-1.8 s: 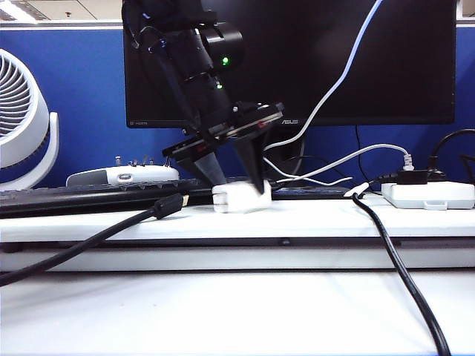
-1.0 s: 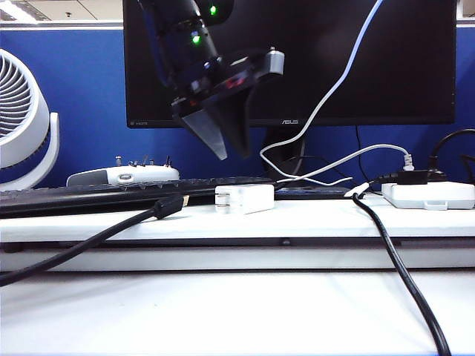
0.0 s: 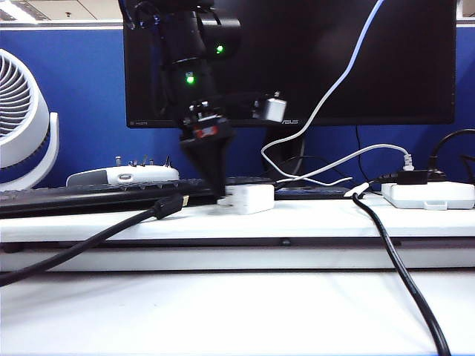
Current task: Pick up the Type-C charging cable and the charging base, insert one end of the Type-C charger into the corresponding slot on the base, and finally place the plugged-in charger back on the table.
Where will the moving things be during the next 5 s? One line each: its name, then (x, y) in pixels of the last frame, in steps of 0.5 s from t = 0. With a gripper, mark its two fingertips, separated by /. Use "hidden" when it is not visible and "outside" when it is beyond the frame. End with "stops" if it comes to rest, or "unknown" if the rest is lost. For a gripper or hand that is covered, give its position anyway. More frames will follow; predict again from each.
white charging base: (246, 199) (260, 200) (260, 200) (280, 200) (286, 201) (286, 201) (286, 201) (286, 201) (281, 201) (270, 200) (269, 200)
robot's left gripper: (228, 190)/(234, 203) (280, 183)/(291, 183) (230, 168)/(242, 185) (248, 191)/(261, 204) (268, 172)/(271, 185) (295, 157)/(285, 181) (314, 161)/(293, 186) (312, 186)/(291, 211) (308, 200)/(295, 217) (289, 194)/(273, 214) (290, 192)/(276, 212)

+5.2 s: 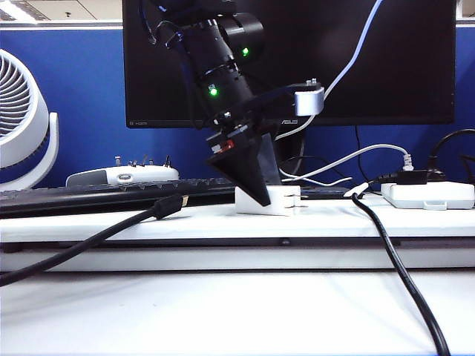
white charging base: (269, 200) (277, 191) (299, 133) (299, 13) (265, 12) (245, 27) hidden hidden hidden hidden hidden
white Type-C cable: (318, 109) (319, 109) (311, 112) (276, 115) (278, 109) (322, 108) (311, 107) (292, 104) (285, 104) (281, 103) (275, 103)
robot's left gripper: (290, 190)/(278, 211) (289, 204)/(279, 218) (322, 128)/(326, 130) outside (278, 27)/(295, 1) (267, 26)/(283, 3) outside outside outside outside outside

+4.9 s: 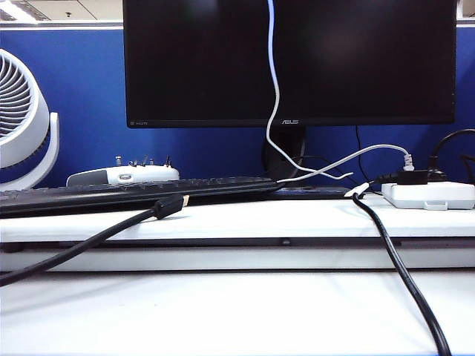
white Type-C cable: (277, 103) (271, 103) (268, 103) (267, 103) (268, 103) (257, 105) (260, 105) (274, 104) (296, 102) (296, 104) (304, 102)

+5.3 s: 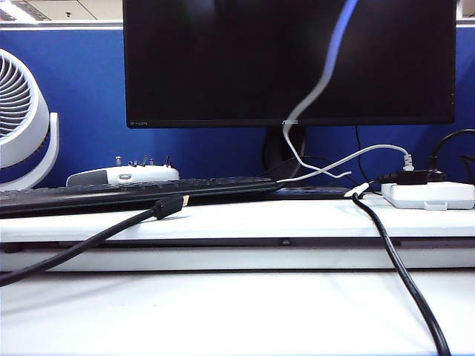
white Type-C cable: (308, 102) (316, 105) (387, 149) (389, 212) (402, 217) (397, 226) (384, 237) (384, 237) (384, 237) (380, 232) (342, 195)
robot's right gripper: outside outside (290, 3)/(292, 4) (295, 152)/(297, 153) (276, 88)/(304, 97) (371, 78)/(398, 82) outside outside outside outside (440, 151)/(441, 152)

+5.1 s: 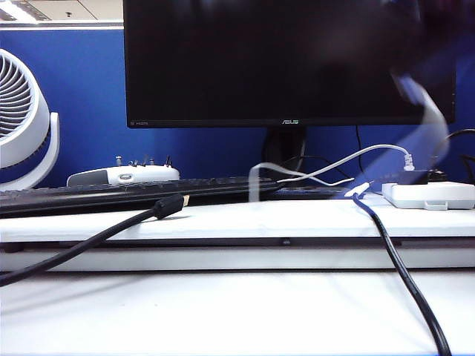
white Type-C cable: (334, 187) (256, 136) (227, 122) (212, 121) (209, 122) (213, 122) (212, 122) (209, 122) (216, 122) (212, 122) (212, 122)
robot's right gripper: (407, 87)/(408, 88) outside outside outside outside outside outside outside outside outside outside

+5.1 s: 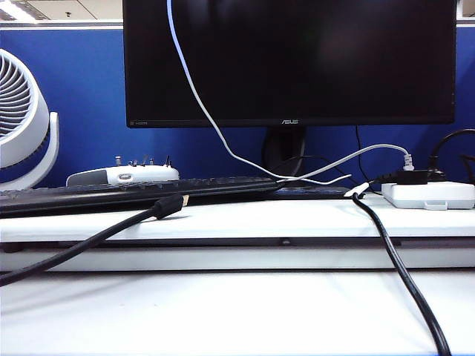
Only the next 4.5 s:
white Type-C cable: (212, 122) (212, 122) (212, 122) (216, 122) (219, 122) (218, 122) (220, 122) (221, 122) (224, 122) (228, 122)

